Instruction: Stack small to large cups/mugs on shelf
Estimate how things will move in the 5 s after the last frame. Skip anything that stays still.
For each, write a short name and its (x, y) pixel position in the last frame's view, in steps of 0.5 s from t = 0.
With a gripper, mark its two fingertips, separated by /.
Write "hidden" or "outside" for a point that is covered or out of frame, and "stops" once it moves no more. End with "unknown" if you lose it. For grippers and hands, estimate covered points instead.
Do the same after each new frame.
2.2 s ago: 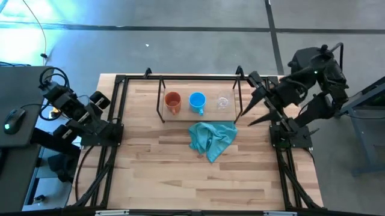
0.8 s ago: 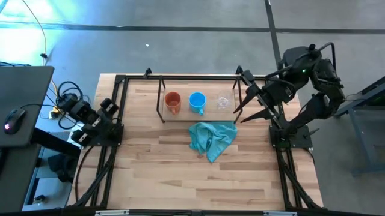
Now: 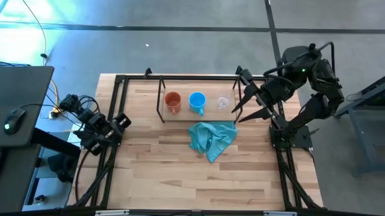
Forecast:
robot's left gripper: (120, 136)/(113, 143) (122, 145)/(116, 151) (130, 139)/(125, 146) (139, 129)/(135, 136) (141, 128)/(136, 134) (145, 129)/(141, 135) (145, 127)/(142, 133) (143, 118)/(139, 124) (144, 110)/(141, 116) stops
robot's right gripper: (238, 121)/(232, 113) (237, 120)/(231, 112) (224, 115)/(219, 108) (206, 114)/(202, 107) (207, 110)/(203, 102) (205, 96)/(203, 89) (216, 99)/(215, 92) (243, 105)/(242, 99) (250, 112)/(249, 106) (245, 116)/(244, 110) (248, 115)/(248, 109)

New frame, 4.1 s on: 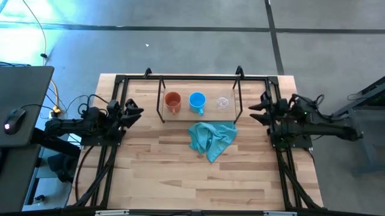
robot's left gripper: (144, 110)/(141, 115) (144, 109)/(142, 114) (145, 109)/(144, 114) (146, 110)/(144, 115) (147, 111)/(145, 116) (148, 112)/(146, 116) (148, 112)/(146, 116) (148, 113)/(147, 117) (151, 118)/(149, 122) (152, 125)/(150, 130) (154, 126)/(153, 131)
robot's right gripper: (249, 114)/(248, 108) (245, 116)/(245, 110) (248, 115)/(248, 109) (241, 120)/(240, 115) (237, 126)/(237, 122) (241, 124)/(241, 118) (246, 123)/(245, 118) (241, 121)/(241, 116) stops

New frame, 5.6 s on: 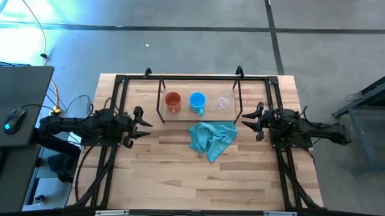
robot's left gripper: (153, 127)/(151, 133) (148, 122)/(146, 129) (149, 118)/(148, 125) (152, 122)/(151, 128) stops

